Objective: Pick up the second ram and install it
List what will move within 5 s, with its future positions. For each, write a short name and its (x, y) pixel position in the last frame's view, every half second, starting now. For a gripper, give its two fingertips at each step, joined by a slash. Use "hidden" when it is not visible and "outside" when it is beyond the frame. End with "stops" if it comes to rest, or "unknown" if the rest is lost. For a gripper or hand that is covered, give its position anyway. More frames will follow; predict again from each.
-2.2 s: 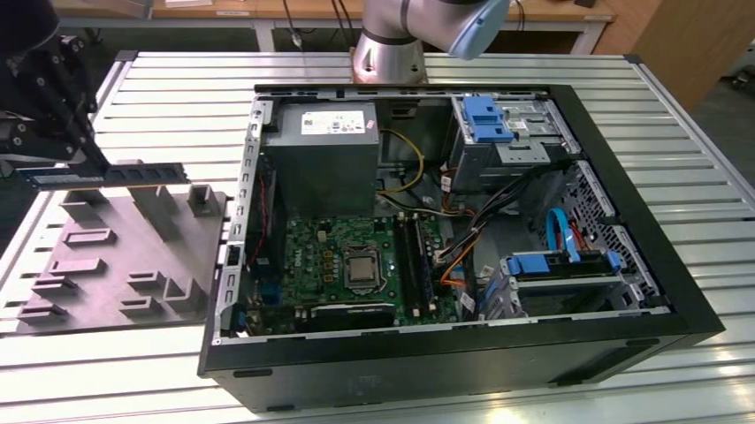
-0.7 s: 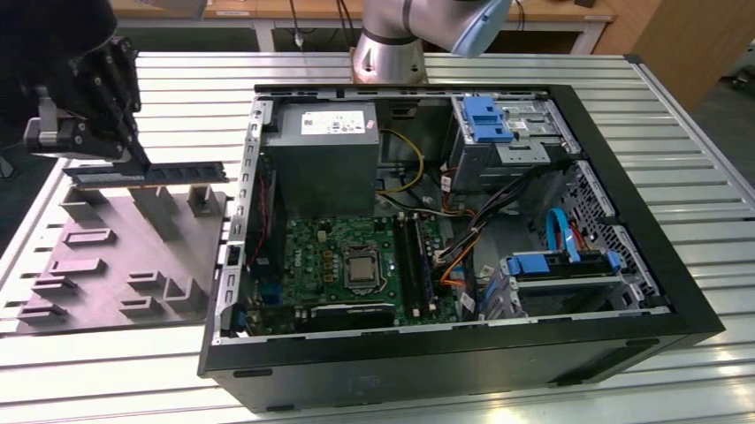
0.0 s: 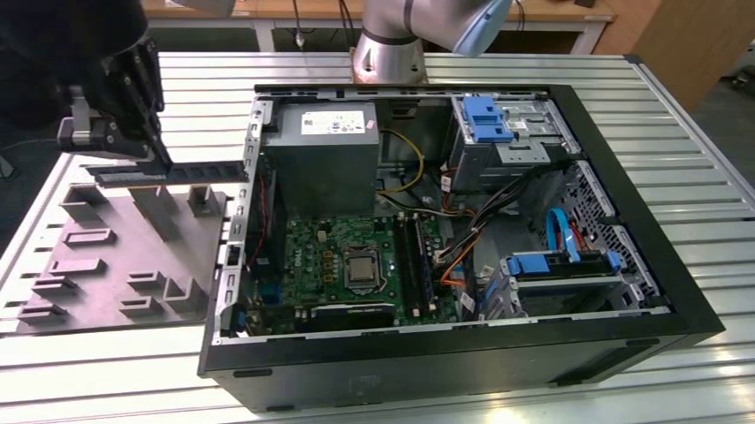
blue RAM stick: (166, 174) (182, 174) (197, 173) (213, 172) (229, 172) (247, 171) (264, 171) (282, 170) (300, 170) (317, 169) (334, 168)
gripper: (163, 183)/(163, 185) (179, 183)/(178, 184) (194, 182)/(194, 183) (210, 181)/(210, 182) (226, 180)/(225, 181) (241, 180)/(241, 181) (258, 179)/(258, 180) (276, 178)/(276, 179) (294, 177)/(294, 178) (312, 176)/(312, 177) (330, 175)/(330, 176)

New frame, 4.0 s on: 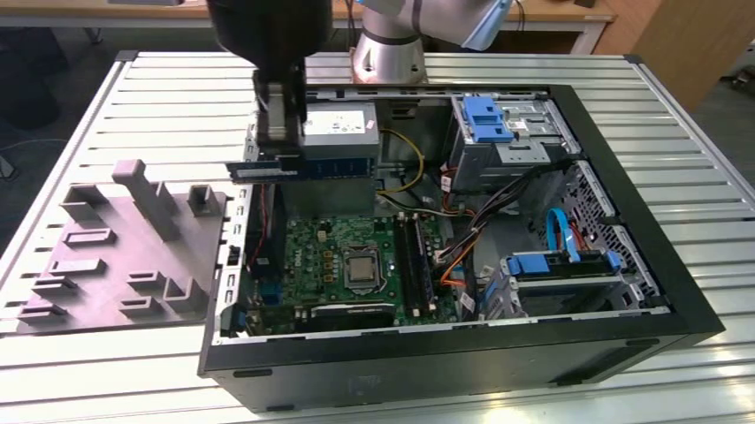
blue RAM stick: (300, 170) (317, 169) (334, 168) (351, 168) (363, 169) (367, 174) (372, 179) (372, 185) (372, 191) (372, 194) (372, 197)
gripper: (294, 177)/(294, 178) (312, 176)/(312, 177) (330, 175)/(330, 176) (348, 174)/(348, 176) (363, 174)/(363, 175) (368, 179)/(369, 180) (370, 185)/(370, 186) (371, 191)/(371, 192) (370, 196)/(370, 197) stops

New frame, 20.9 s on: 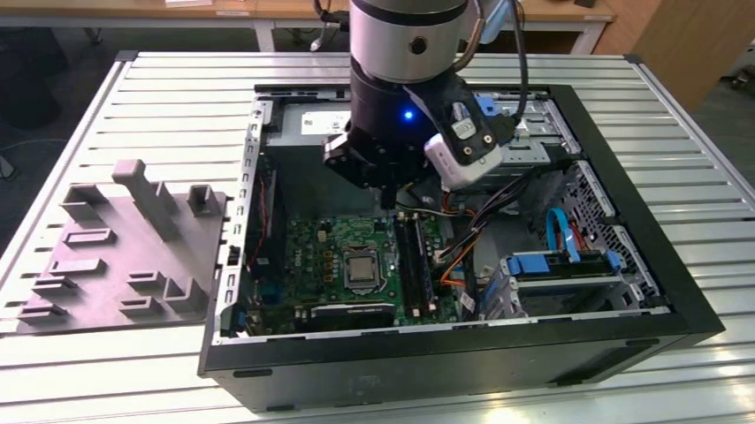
blue RAM stick: (389, 208) (399, 208) (407, 209) (412, 211) (413, 213) (413, 216) (413, 219) (413, 221) (413, 223) stops
gripper: (391, 210)/(390, 210) (400, 209)/(399, 210) (410, 209)/(408, 209) (414, 209)/(413, 209) (415, 210)/(413, 210) (414, 212)/(413, 212) (414, 213)/(413, 214) (414, 216)/(413, 216) (414, 219)/(413, 219) stops

